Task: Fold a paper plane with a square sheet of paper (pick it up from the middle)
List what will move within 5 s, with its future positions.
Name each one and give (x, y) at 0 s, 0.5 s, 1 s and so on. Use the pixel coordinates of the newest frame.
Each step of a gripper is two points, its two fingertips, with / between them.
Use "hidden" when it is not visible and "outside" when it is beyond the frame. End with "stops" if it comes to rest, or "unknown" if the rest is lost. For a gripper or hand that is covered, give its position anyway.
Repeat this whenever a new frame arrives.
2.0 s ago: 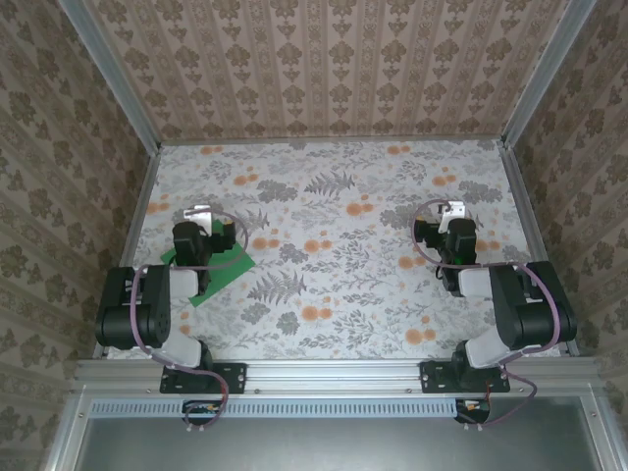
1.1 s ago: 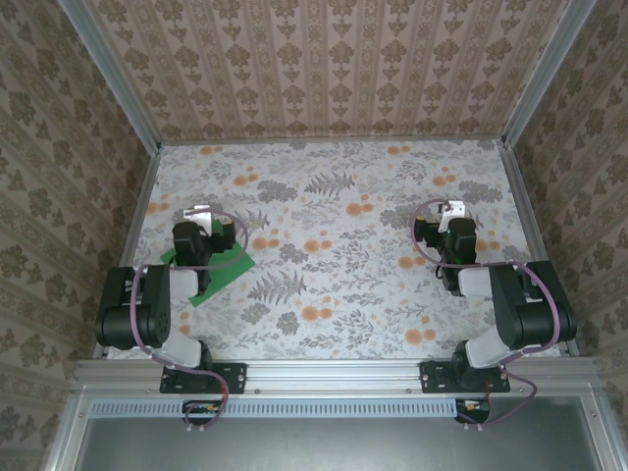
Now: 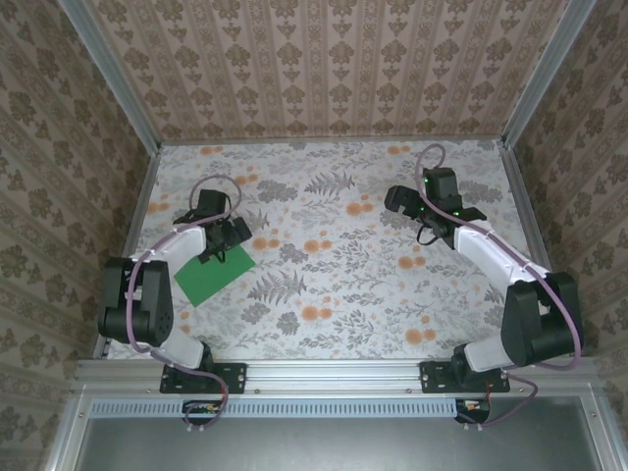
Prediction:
green paper sheet: (207, 262) (222, 256) (280, 244) (292, 242) (292, 243) (324, 245) (332, 245) (331, 245) (331, 244) (316, 237) (317, 240)
robot's left gripper: (211, 251)/(240, 235) (237, 254)/(266, 239) (304, 243)/(330, 228) (235, 221)/(255, 197) (221, 243)/(241, 219) (228, 247)/(250, 224) (232, 249)/(254, 226) (233, 248)/(254, 226) (236, 246)/(257, 224) (270, 238)/(286, 223) (290, 237)/(300, 225)
robot's right gripper: (392, 197)/(423, 208) (379, 204)/(410, 214) (380, 206)/(410, 216) (320, 228)/(345, 228) (294, 248)/(316, 247) (333, 255)/(356, 250) (313, 244)/(342, 234) (318, 252)/(344, 243) (324, 248)/(341, 243) (313, 238)/(322, 242) (320, 239)/(327, 244)

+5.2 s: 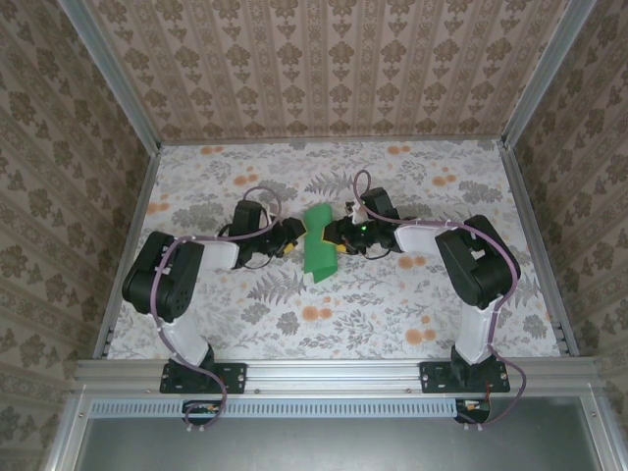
green paper sheet: (320, 242) (323, 244) (326, 248) (329, 254) (332, 259) stops
robot's left gripper: (296, 242)/(305, 231) (309, 239)/(314, 231) (313, 236)/(313, 235) (320, 243)/(320, 243) (319, 251)/(319, 251) (316, 251)/(318, 250) (289, 239)/(305, 229) (269, 241)/(297, 231) (273, 239)/(301, 229) (286, 241)/(311, 233) (287, 240)/(311, 232)
robot's right gripper: (321, 239)/(329, 245) (325, 241)/(333, 248) (326, 242)/(335, 250) (335, 243)/(352, 253) (339, 251)/(353, 257) (339, 254)/(350, 259) (342, 256)/(353, 259) stops

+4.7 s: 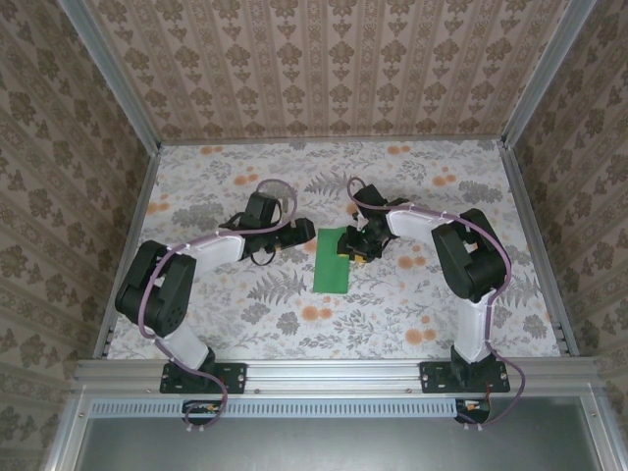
robot's left gripper: (287, 241)/(311, 233) (287, 240)/(311, 232) (306, 243)/(319, 239) (324, 245)/(328, 244) (325, 247)/(328, 246) (325, 250)/(326, 250) (324, 254)/(324, 254) stops
robot's right gripper: (343, 257)/(354, 261) (344, 258)/(355, 261) (343, 258)/(355, 261) (343, 258)/(355, 262) (343, 258)/(355, 262) (343, 258)/(355, 262) (343, 258)/(355, 262) (343, 254)/(356, 258) (346, 244)/(348, 245) (334, 255)/(334, 255) (342, 259)/(343, 259)

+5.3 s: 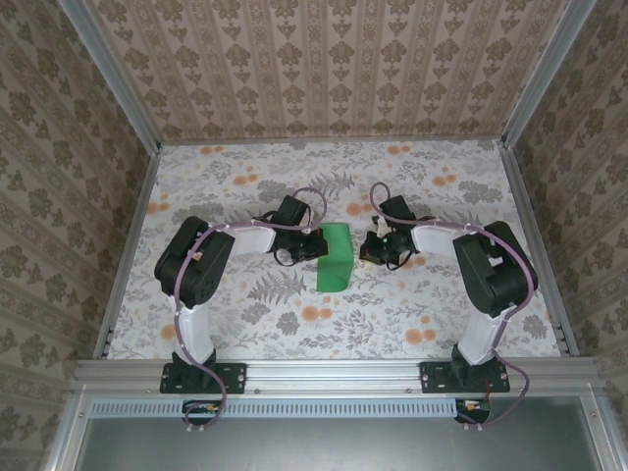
robot's right gripper: (361, 258)/(361, 258) (340, 248)/(341, 248) (352, 245)/(352, 245) (340, 240)/(340, 240) (359, 224)/(359, 225) (343, 233)/(343, 233) (333, 257)/(333, 257) (337, 266)/(337, 266) (330, 266)/(331, 266) (337, 280)/(337, 280) (343, 280)/(344, 280)

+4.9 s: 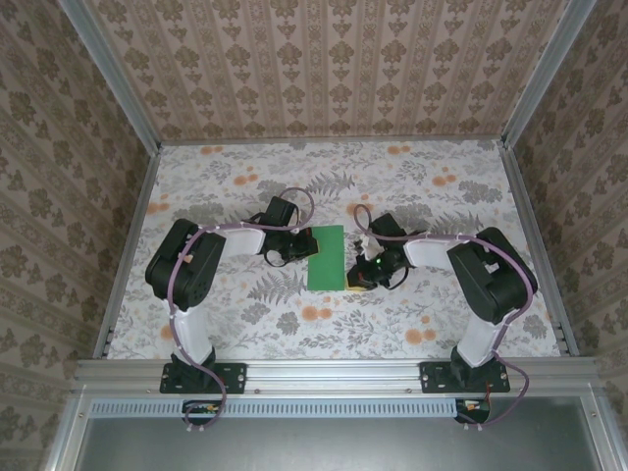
robot's left gripper: (315, 253)/(315, 253) (315, 254)/(315, 253) (315, 254)/(315, 254) (314, 252)/(314, 252) (309, 248)/(309, 248) (325, 242)/(326, 242) (324, 244)/(324, 244) (323, 245)/(324, 244) (324, 245)/(324, 245) (325, 244)/(325, 244) (321, 235)/(325, 233)
robot's right gripper: (347, 288)/(347, 288) (328, 267)/(329, 267) (336, 282)/(336, 282) (343, 277)/(343, 277) (331, 258)/(331, 258) (330, 260)/(331, 260) (329, 259)/(329, 259) (333, 272)/(333, 272) (332, 278)/(333, 278) (331, 280)/(332, 280) (332, 265)/(333, 265)

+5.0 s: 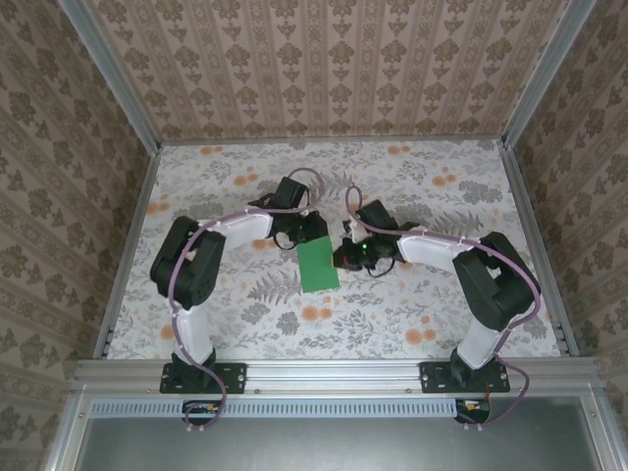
robot's left gripper: (322, 235)/(325, 234) (316, 249)/(316, 249) (314, 256)/(315, 256) (310, 255)/(311, 254) (283, 261)/(298, 251) (292, 272)/(309, 262) (296, 282)/(312, 272) (298, 282)/(311, 275) (301, 279)/(313, 272) (300, 256)/(311, 249) (307, 260)/(308, 259)
robot's right gripper: (333, 266)/(333, 266) (321, 242)/(322, 242) (323, 232)/(323, 232) (335, 216)/(335, 216) (318, 239)/(323, 240) (324, 243)/(329, 245) (327, 241)/(331, 243) stops

